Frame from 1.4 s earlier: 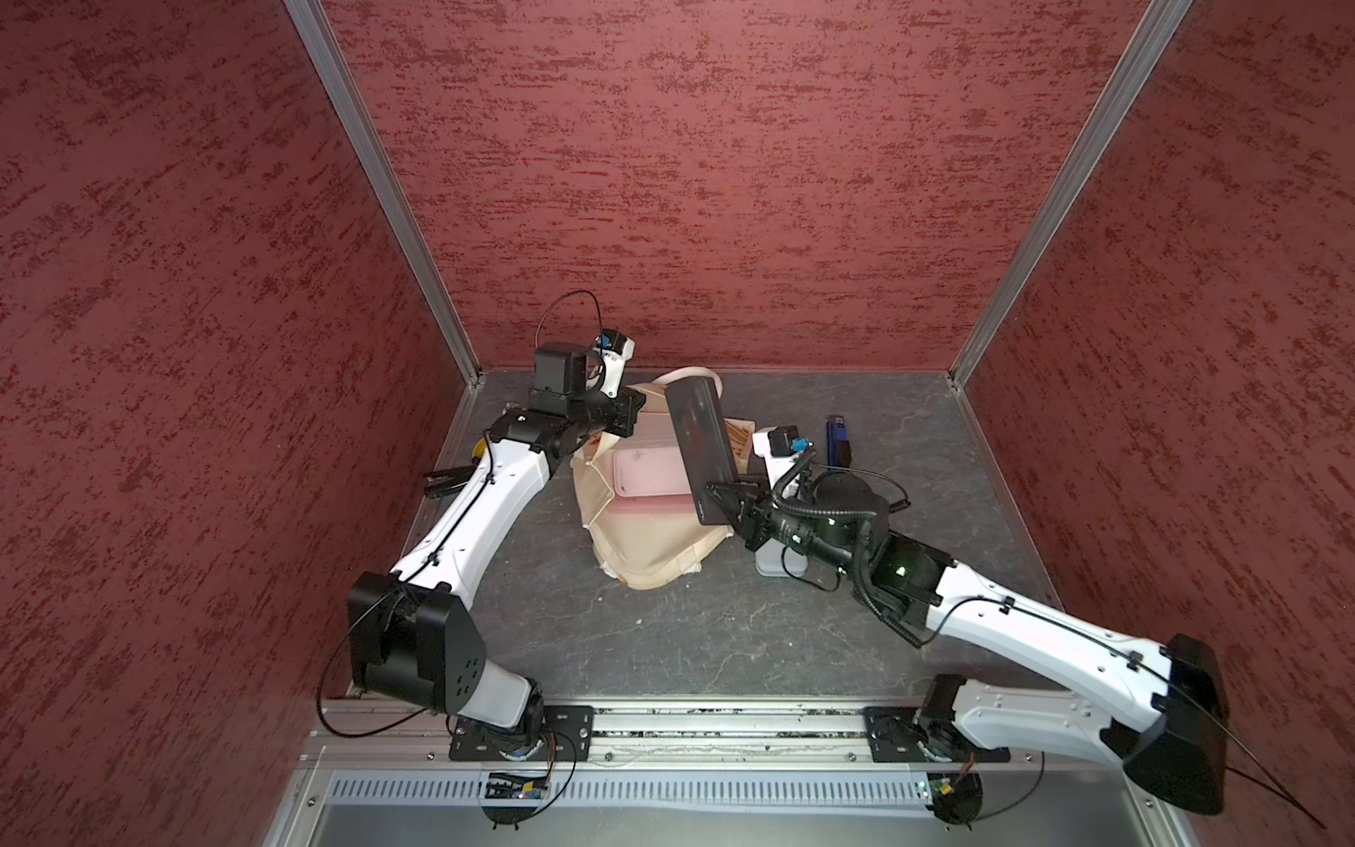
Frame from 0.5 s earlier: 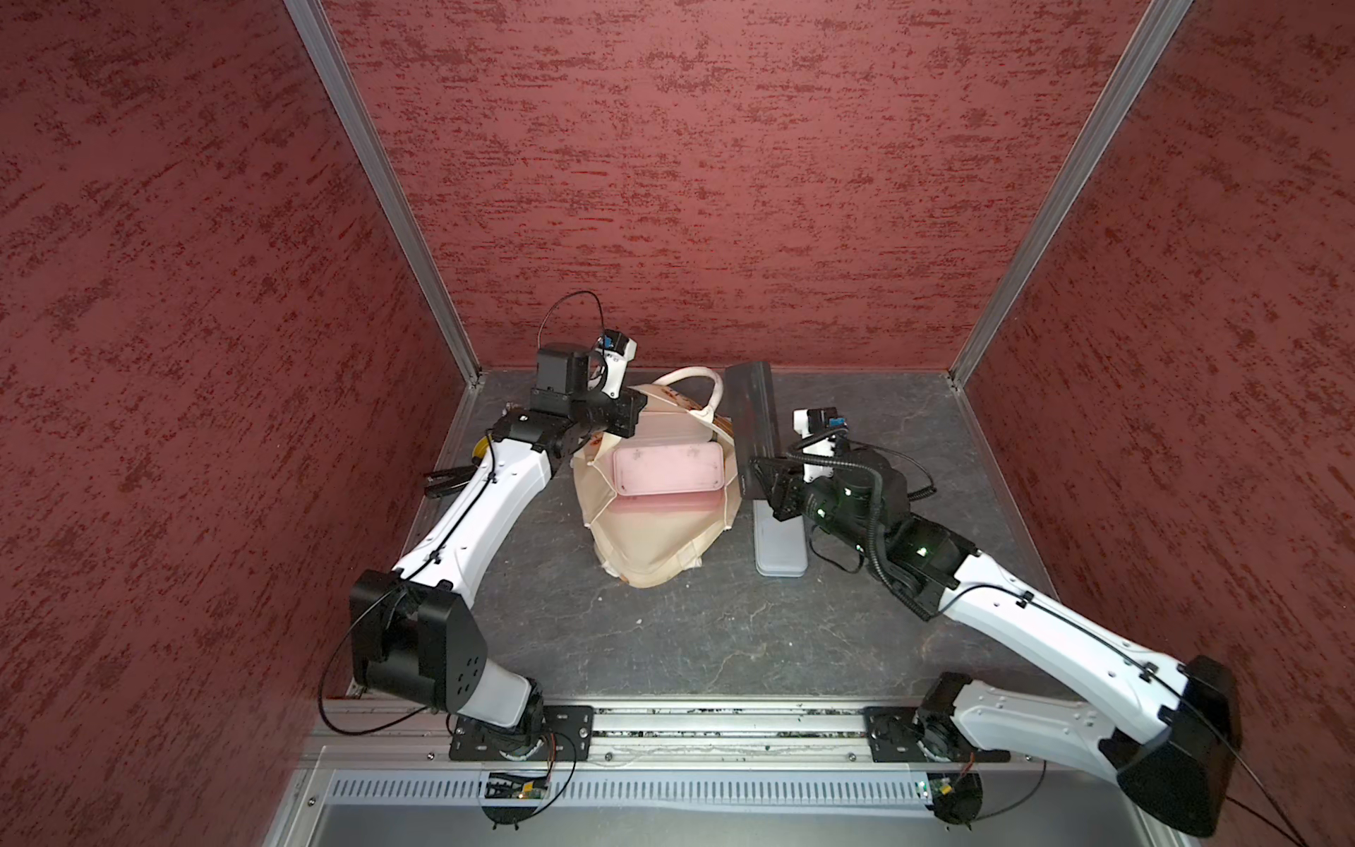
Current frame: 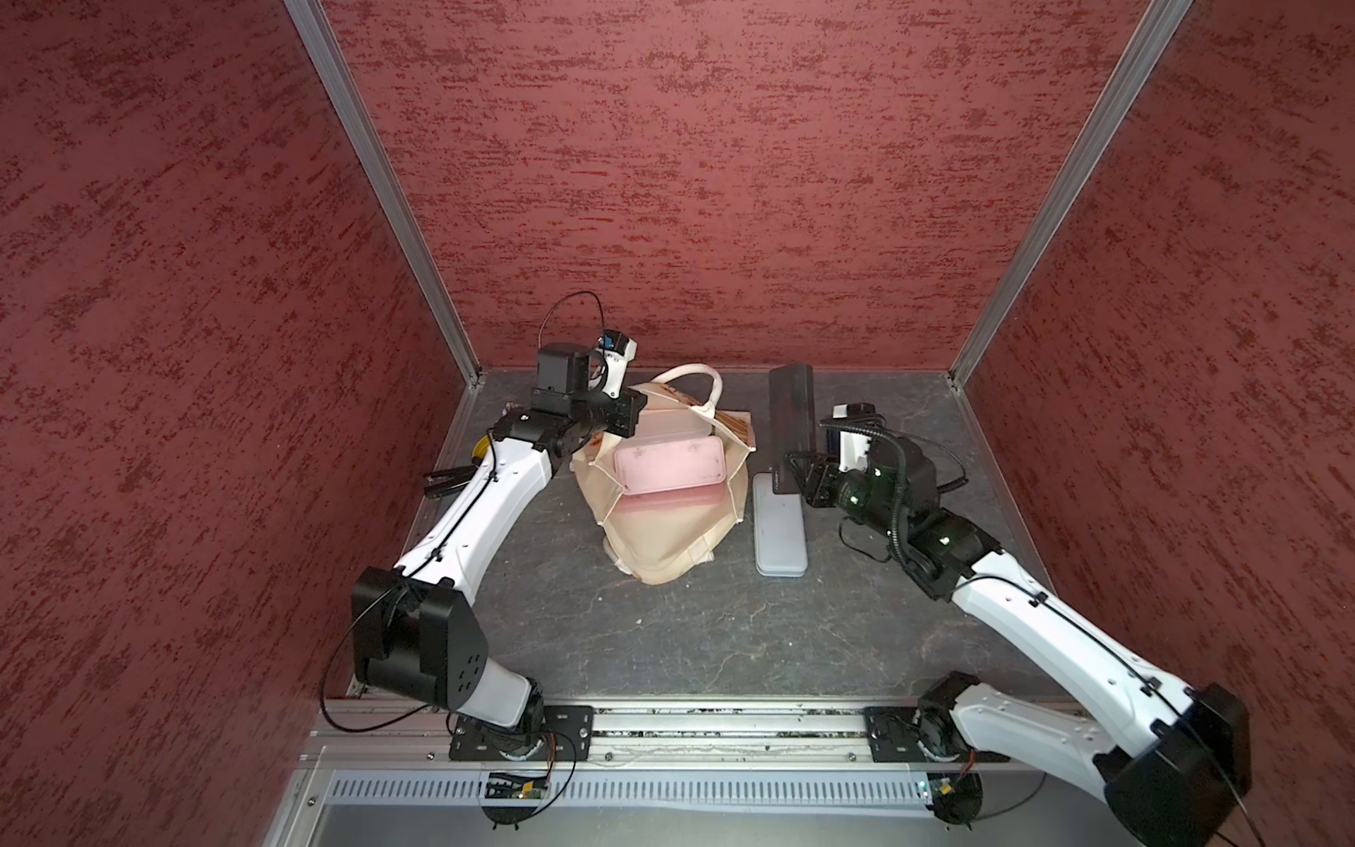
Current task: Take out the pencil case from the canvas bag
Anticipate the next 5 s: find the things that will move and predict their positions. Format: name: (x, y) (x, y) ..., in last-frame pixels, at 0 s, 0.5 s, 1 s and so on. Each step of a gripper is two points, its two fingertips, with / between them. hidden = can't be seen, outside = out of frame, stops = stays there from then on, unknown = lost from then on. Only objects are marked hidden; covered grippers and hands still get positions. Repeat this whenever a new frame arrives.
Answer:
black pencil case: (792, 428) (809, 465) (827, 502) (833, 518) (832, 522) stops
right gripper: (788, 455)/(792, 470) (808, 485)/(812, 499) (828, 515)/(832, 528) (836, 528)/(841, 541) (836, 530)/(841, 542) (836, 531)/(841, 544) (842, 529)/(843, 544) (846, 507)/(847, 525) (832, 472)/(835, 490) (777, 445)/(784, 460) (711, 457)/(720, 468)

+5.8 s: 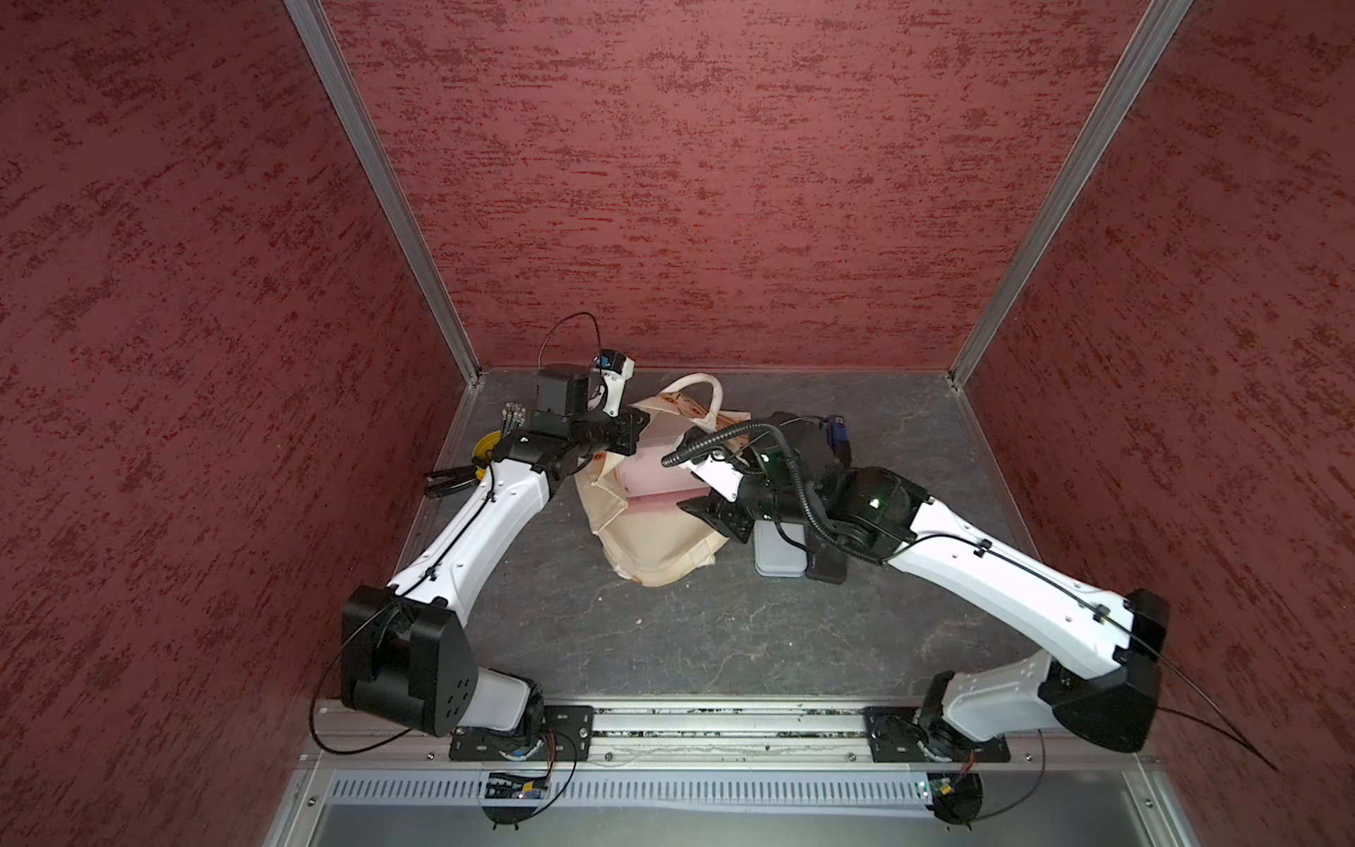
right gripper: (677, 502)/(690, 506) (673, 517)/(690, 515) (665, 515)/(682, 506) (675, 487)/(684, 504) (680, 472)/(680, 493) (675, 472)/(675, 495) (661, 479)/(669, 500) (674, 466)/(675, 491) (680, 458)/(679, 483) (676, 460)/(683, 486) (671, 471)/(686, 497)

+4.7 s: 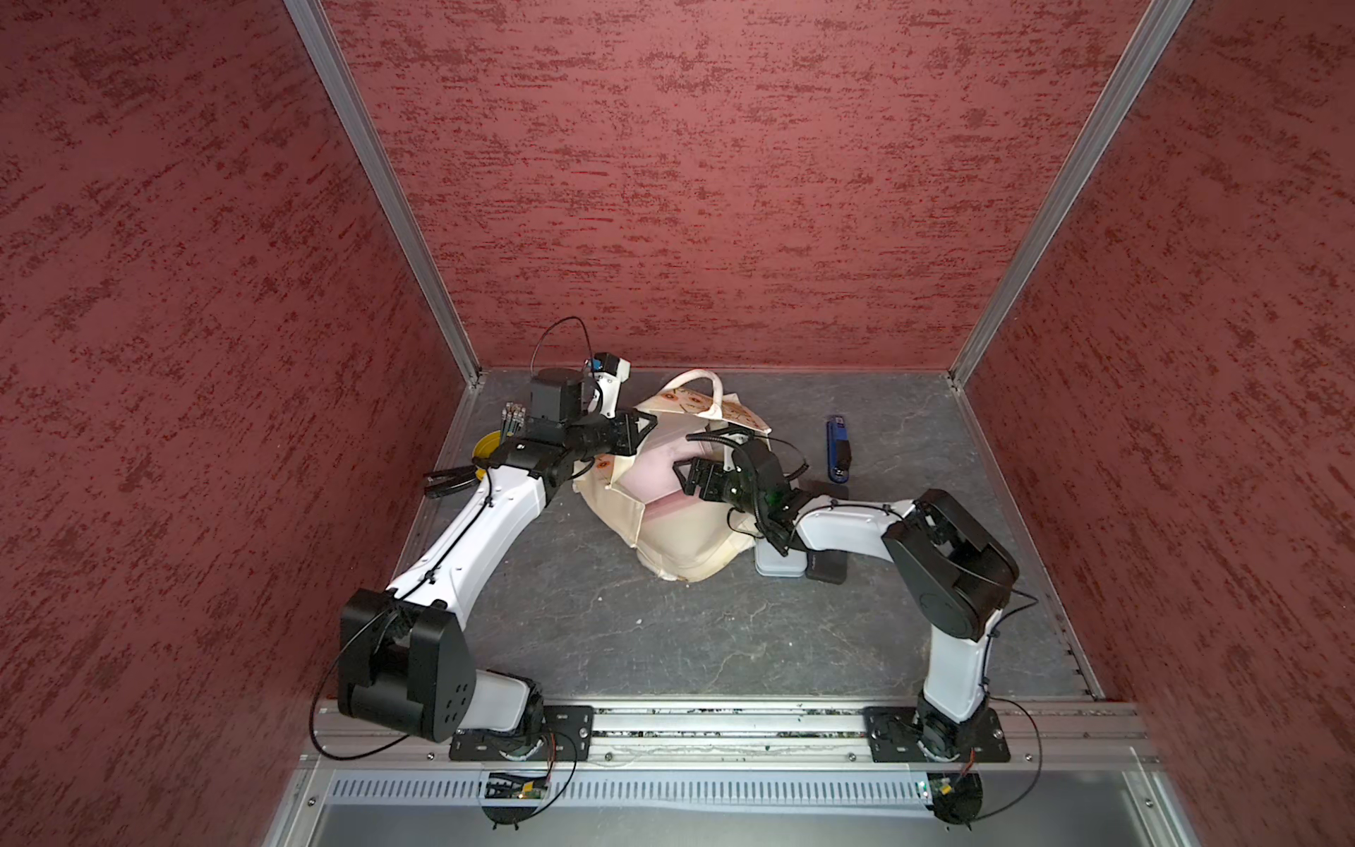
right gripper: (673, 464)/(686, 489) (669, 476)/(686, 503) (664, 497)/(685, 525) (670, 493)/(683, 519) (671, 495)/(678, 518) (663, 511)/(672, 531) (659, 511)/(670, 528) (662, 502)/(671, 519) (664, 495)/(673, 512) stops

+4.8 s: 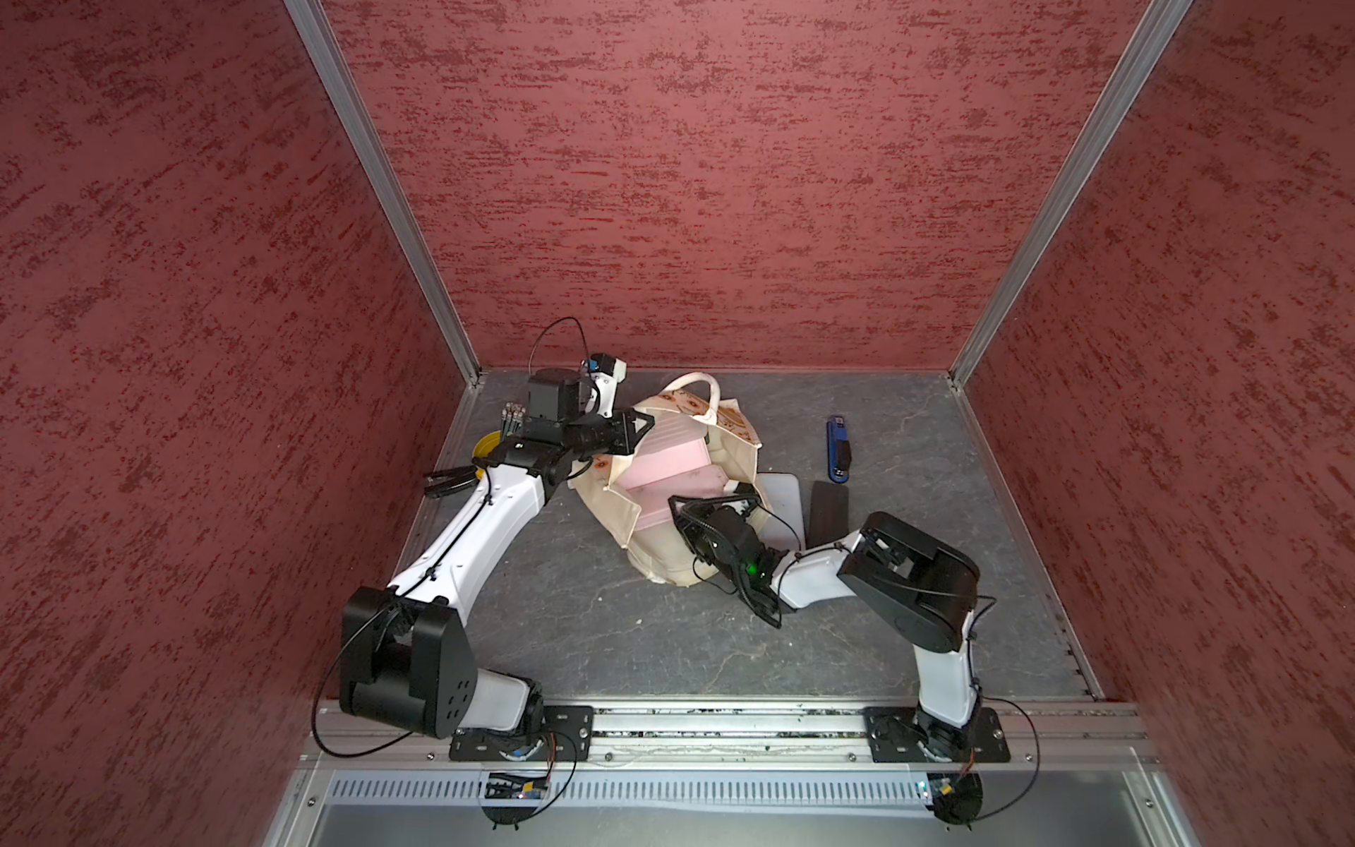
light pink pencil case: (677, 491) (679, 480) (682, 471) (695, 471) (719, 462) (773, 446) (841, 440) (900, 439) (932, 473) (931, 491) (921, 493)
right gripper: (671, 498)/(677, 515) (672, 487)/(680, 506) (677, 479)/(685, 500) (692, 482)/(702, 505) (715, 476)/(727, 501) (764, 460)/(774, 487) (827, 452)/(829, 479) (883, 449)/(878, 475) (920, 476)/(913, 497) (922, 491)/(917, 510) (914, 493)/(910, 512)

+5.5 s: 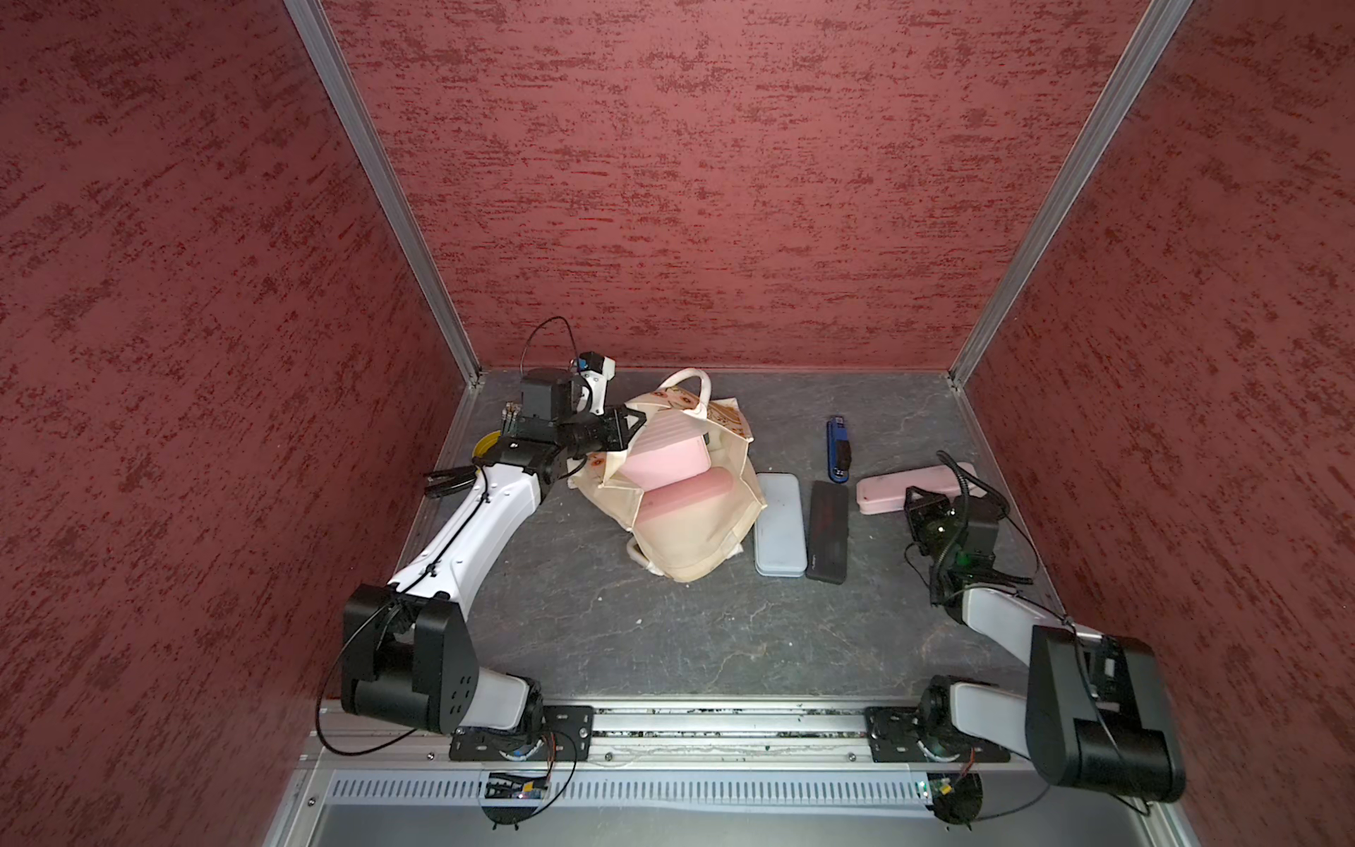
right gripper: (910, 487)/(908, 508) (904, 489)/(902, 508) (904, 483)/(902, 506) (912, 479)/(908, 502) (856, 443)/(850, 468) (788, 449)/(790, 467) (717, 464)/(729, 474) (686, 480)/(701, 490) (683, 497)/(693, 514) (676, 505)/(685, 524) (671, 500)/(679, 519)

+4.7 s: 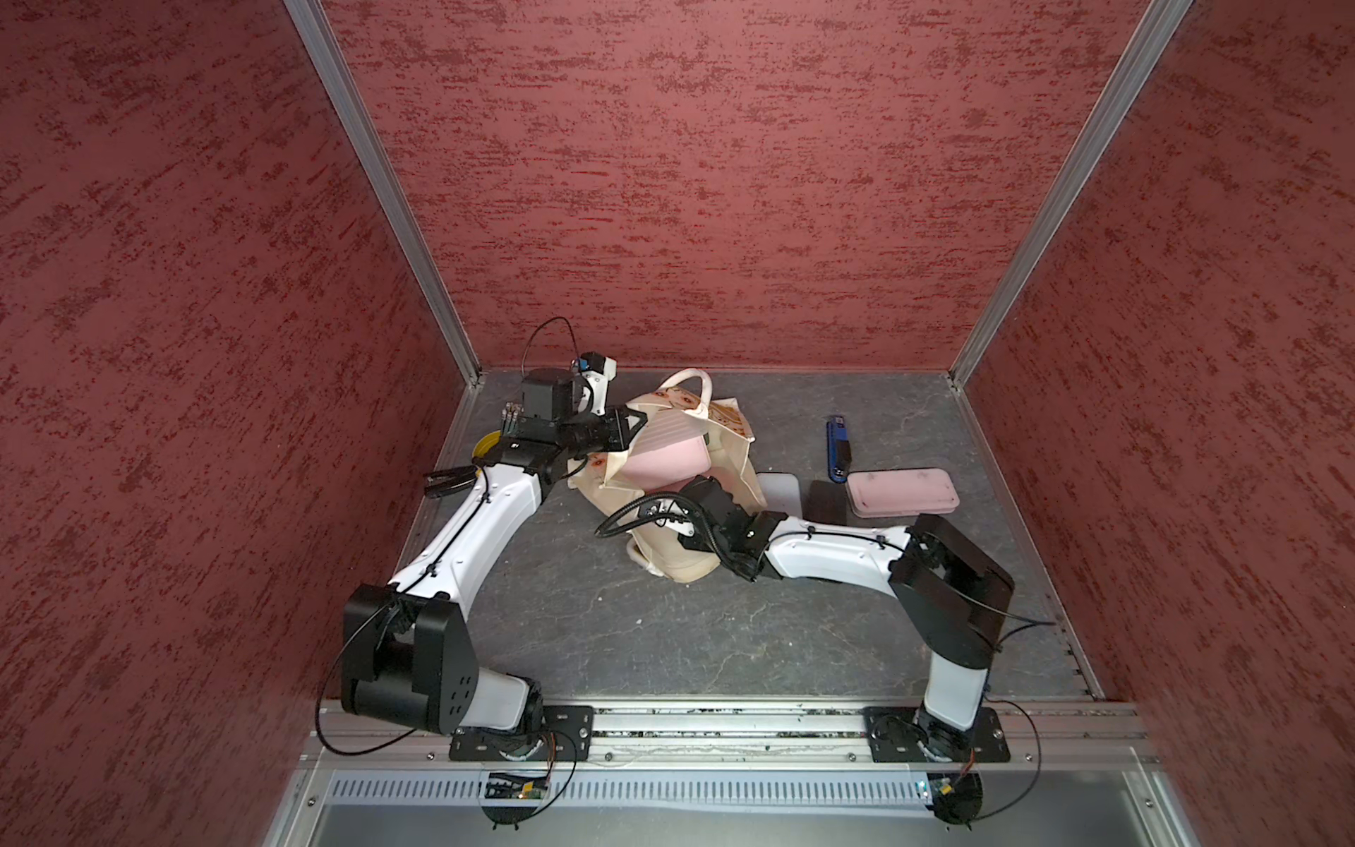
translucent pink pencil case: (684, 493) (684, 493) (682, 491) (677, 488) (673, 485) (670, 483) (667, 481) (663, 489) (675, 453) (756, 432) (841, 430)
right gripper: (673, 504)/(682, 523) (669, 498)/(677, 517) (665, 491)/(673, 510) (665, 487)/(673, 506) (665, 483)/(673, 502) (672, 483)/(679, 502) (680, 483)/(684, 502) (686, 495)/(692, 515) (682, 468)/(692, 483) (753, 437)/(764, 459) (836, 432)/(838, 455)

